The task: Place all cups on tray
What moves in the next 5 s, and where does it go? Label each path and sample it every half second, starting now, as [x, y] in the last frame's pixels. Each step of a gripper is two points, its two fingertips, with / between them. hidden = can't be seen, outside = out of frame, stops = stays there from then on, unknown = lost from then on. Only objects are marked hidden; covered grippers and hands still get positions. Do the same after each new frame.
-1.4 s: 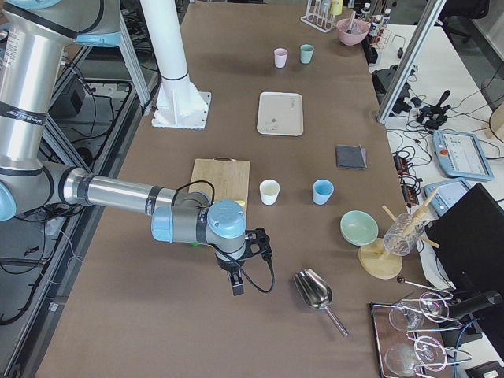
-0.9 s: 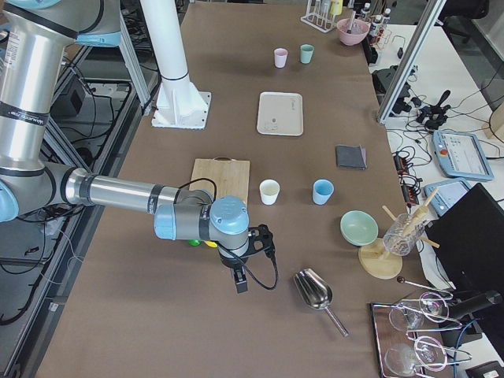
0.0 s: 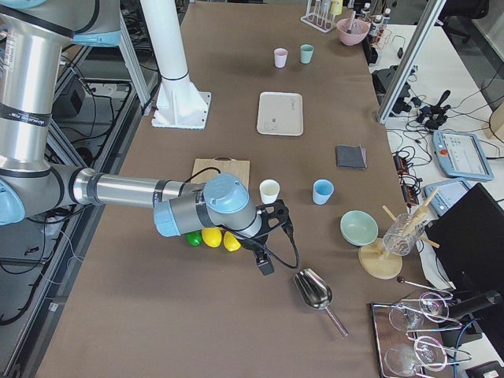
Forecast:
pink cup: [280, 57] [280, 57] [280, 57] [280, 58] [278, 60] [276, 61] [275, 61] [273, 66] [271, 77] [269, 88] [269, 90]
robot's left gripper: outside outside [293, 7]/[289, 10] [282, 34]/[280, 38] [282, 50]/[280, 54] [277, 61]/[277, 61] [276, 61]/[276, 61] [278, 61]/[278, 61] [276, 76]/[276, 76] [270, 87]/[270, 87] [271, 85]/[270, 90]
robot's right gripper: [262, 240]/[271, 268] [277, 206]/[281, 235] [286, 204]/[286, 230] [290, 203]/[289, 226] [290, 205]/[289, 227] [290, 205]/[289, 228] [290, 205]/[289, 228] [290, 205]/[289, 228] [293, 207]/[292, 230] [304, 205]/[304, 227] [316, 199]/[317, 220]

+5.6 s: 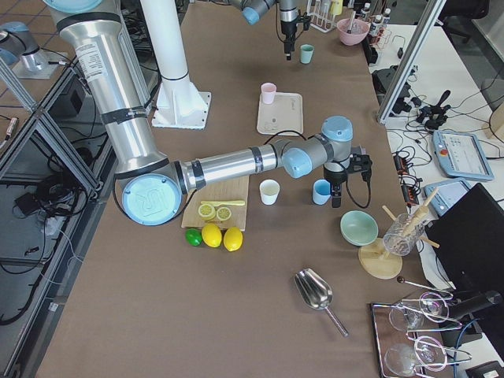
blue cup: [322, 191] [322, 191] [322, 191] [322, 181] [323, 157] [308, 128] [297, 116] [293, 116] stops
robot's left gripper: [292, 53]/[288, 61] [298, 43]/[294, 51] [298, 42]/[294, 50] [299, 42]/[295, 50] [300, 42]/[295, 50] [310, 34]/[305, 43] [317, 33]/[312, 42] [318, 34]/[313, 43] [320, 31]/[315, 40] [317, 41]/[311, 49] [310, 46]/[305, 53]
robot's right gripper: [334, 188]/[335, 207] [324, 185]/[325, 202] [320, 192]/[321, 206] [320, 193]/[320, 195] [322, 164]/[322, 165] [303, 127]/[302, 127] [288, 116]/[287, 116] [291, 114]/[287, 119] [302, 101]/[295, 115] [307, 111]/[302, 127] [308, 118]/[304, 136]

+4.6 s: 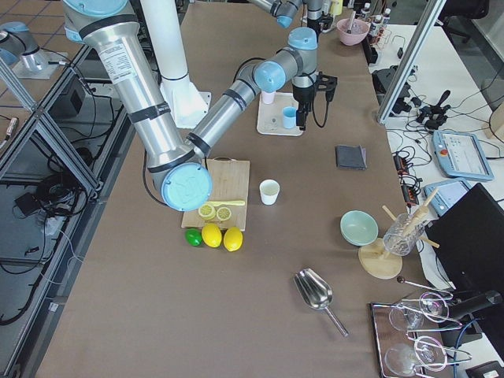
green cup: hidden hidden [304, 54] [300, 61] [297, 74] [296, 89] [295, 95] stops
cream cup: [269, 191] [269, 191] [269, 191] [269, 191] [269, 191] [269, 191] [269, 191] [269, 191] [269, 191] [272, 178] [276, 159]
robot's left gripper: [316, 42]/[310, 50] [310, 48]/[304, 53] [306, 52]/[306, 52] [304, 53]/[304, 54] [293, 79]/[293, 79] [295, 88]/[295, 89] [301, 74]/[298, 80] [307, 50]/[303, 58] [308, 47]/[303, 55] stops
robot's right gripper: [308, 112]/[303, 130] [308, 118]/[304, 136] [304, 131]/[302, 150] [300, 146]/[298, 164] [287, 173]/[287, 194] [284, 186]/[283, 207] [281, 181]/[280, 202] [274, 182]/[273, 201] [274, 196]/[273, 212] [273, 194]/[271, 208] [272, 184]/[272, 184]

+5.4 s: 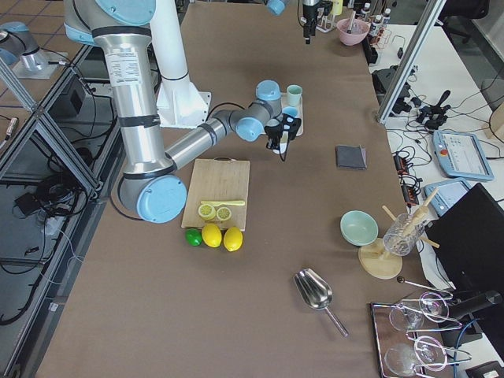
cream cup: [280, 143] [272, 119] [269, 117] stops
robot's left gripper: [313, 36]/[308, 44] [324, 20]/[318, 28] [325, 16]/[318, 24] [322, 16]/[315, 23] outside/[312, 6] outside outside outside outside stops
robot's right gripper: [277, 149]/[277, 149] [269, 122]/[269, 122] [266, 118]/[265, 120] [280, 112]/[273, 124] [302, 127]/[298, 142] [305, 185]/[307, 207] [281, 240]/[281, 267] [275, 249]/[274, 277] [273, 251]/[272, 279] [274, 247]/[274, 275] [273, 237]/[273, 265]

